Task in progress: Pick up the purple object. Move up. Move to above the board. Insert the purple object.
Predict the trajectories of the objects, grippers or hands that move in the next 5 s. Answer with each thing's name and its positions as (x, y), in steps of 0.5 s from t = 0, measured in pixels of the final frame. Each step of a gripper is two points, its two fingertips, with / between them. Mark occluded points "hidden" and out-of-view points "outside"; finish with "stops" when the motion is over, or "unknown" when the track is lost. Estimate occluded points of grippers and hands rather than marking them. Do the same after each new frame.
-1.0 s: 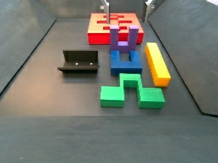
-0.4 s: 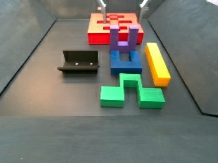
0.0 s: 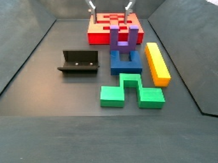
purple U-shaped block: (124, 39) (124, 39) (124, 39) (124, 39) (124, 39) (123, 39) (122, 38) (121, 37) (122, 37) (122, 25) hidden
gripper: (96, 22)/(124, 23) (95, 19)/(119, 19) (97, 23)/(120, 22) (98, 25)/(121, 25) (99, 33)/(121, 32) (104, 35)/(117, 35) (106, 35)/(116, 34) (106, 33)/(116, 33) (106, 33)/(116, 33) (106, 21)/(116, 21) outside

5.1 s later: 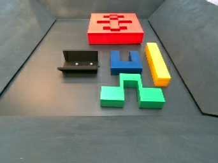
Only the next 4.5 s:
gripper: outside outside outside outside outside outside outside outside/(108, 0) (103, 2)/(110, 3) (103, 7)/(111, 7)

